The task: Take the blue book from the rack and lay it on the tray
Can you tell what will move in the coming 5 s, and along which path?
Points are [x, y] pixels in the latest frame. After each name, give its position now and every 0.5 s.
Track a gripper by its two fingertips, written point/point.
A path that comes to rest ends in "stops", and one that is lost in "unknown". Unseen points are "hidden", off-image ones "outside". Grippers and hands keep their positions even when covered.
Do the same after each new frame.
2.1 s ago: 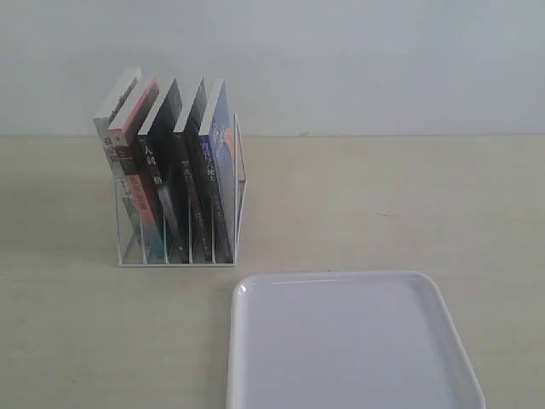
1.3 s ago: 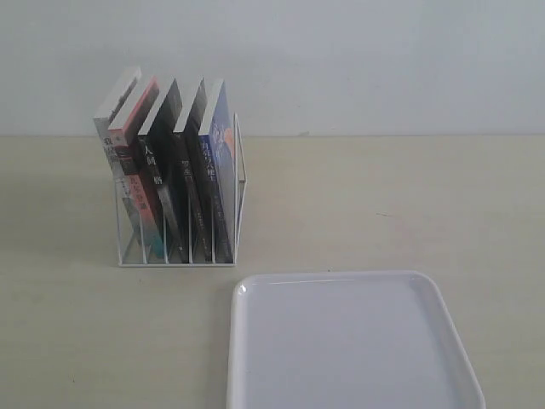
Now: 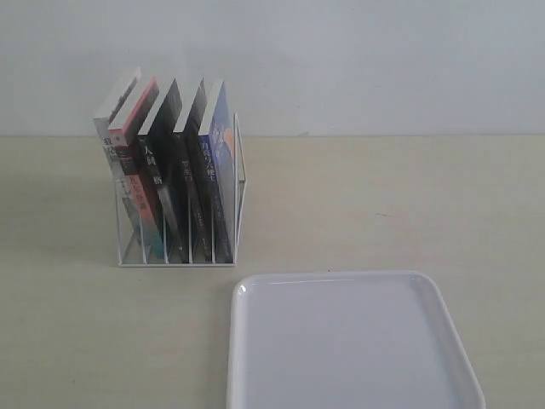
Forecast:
black robot gripper: outside outside outside outside [34, 76]/[47, 49] [91, 77]/[95, 51] [119, 92]/[127, 70] [126, 96]/[136, 76] [125, 99]/[136, 78] [128, 95]/[140, 73] [120, 97]/[138, 74]

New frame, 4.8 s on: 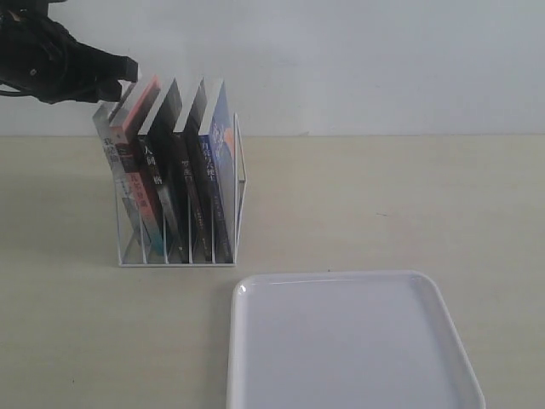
white illustrated book: [124, 158] [123, 158] [122, 157] [117, 161] [113, 165] [103, 153] [91, 132] [92, 132] [100, 139] [108, 154] [114, 165]
black robot gripper: [119, 93]/[136, 71] [122, 102]/[140, 80] [123, 107]/[141, 85] [117, 110]/[136, 86] [111, 113]/[130, 87] [98, 99]/[115, 71] [83, 77]/[98, 47] [85, 77]/[99, 47] [94, 83]/[110, 55] [104, 95]/[122, 70] [111, 102]/[127, 79]

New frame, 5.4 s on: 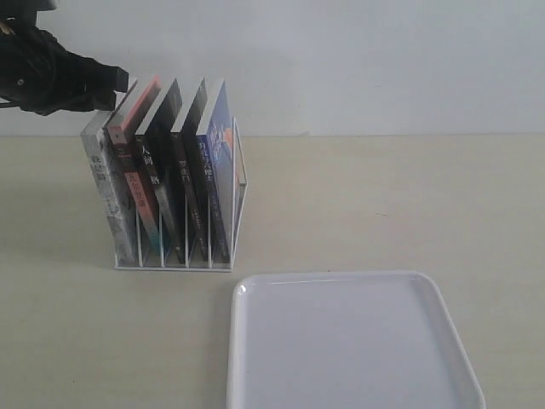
blue book: [218, 167] [218, 167] [218, 167] [218, 167] [217, 167] [218, 167] [222, 167] [226, 167] [229, 167] stops
black book: [167, 167] [167, 167] [167, 167] [167, 167] [167, 167] [165, 168] [164, 160] [162, 139] [161, 119] [160, 121] [160, 137]
black robot gripper: [114, 103]/[128, 82] [135, 82]/[144, 57] [155, 82]/[162, 53] [166, 100]/[176, 69] [169, 105]/[180, 76] [174, 117]/[185, 91] [171, 112]/[183, 84] [162, 90]/[173, 56] [153, 68]/[163, 28] [151, 70]/[161, 32] [152, 90]/[165, 56]

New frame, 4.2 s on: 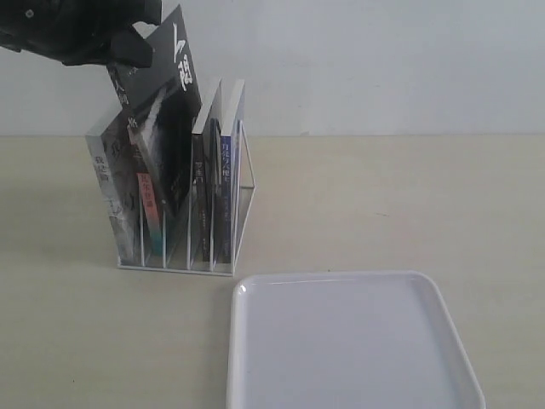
black book: [160, 111] [160, 127] [160, 144] [163, 153] [163, 153] [163, 150] [169, 155] [178, 163] [183, 168] stops
black robot gripper: [150, 59]/[159, 17] [151, 78]/[163, 42] [153, 98]/[166, 66] [162, 109]/[175, 82] [165, 111]/[178, 84] [160, 107]/[174, 81] [170, 99]/[182, 73] [185, 91]/[193, 65] [207, 90]/[217, 63] [228, 90]/[250, 60] [238, 92]/[273, 62]

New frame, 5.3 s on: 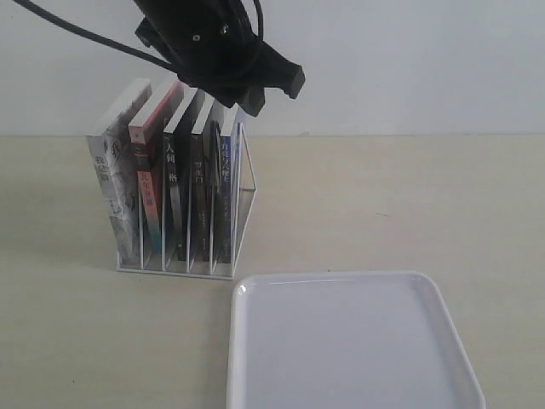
blue book: [231, 167] [231, 167] [231, 167] [231, 167] [230, 168] [228, 165] [220, 133] [210, 90] [201, 70] [191, 50] [222, 39]
black robot gripper: [255, 114]/[297, 89] [248, 124]/[293, 99] [242, 133]/[289, 109] [238, 150]/[287, 129] [232, 160]/[285, 144] [225, 156]/[282, 140] [211, 121]/[270, 99] [197, 77]/[256, 48] outside outside outside

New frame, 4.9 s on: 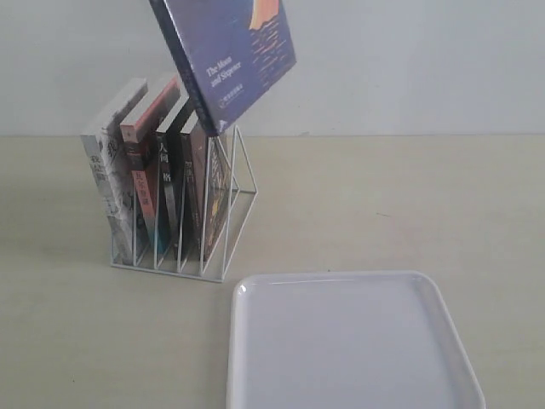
blue book: [219, 32] [232, 61] [246, 91] [276, 163] [312, 245] [347, 284] [353, 296] [359, 308] [359, 308] [359, 308] [364, 309]
black robot gripper: outside outside [143, 53]/[128, 81] [183, 128]/[169, 154] [238, 223]/[225, 247] [289, 263]/[278, 288] [298, 276]/[286, 300] [307, 289]/[295, 313] [307, 290]/[295, 314] [307, 290]/[295, 314] [328, 287]/[316, 329]

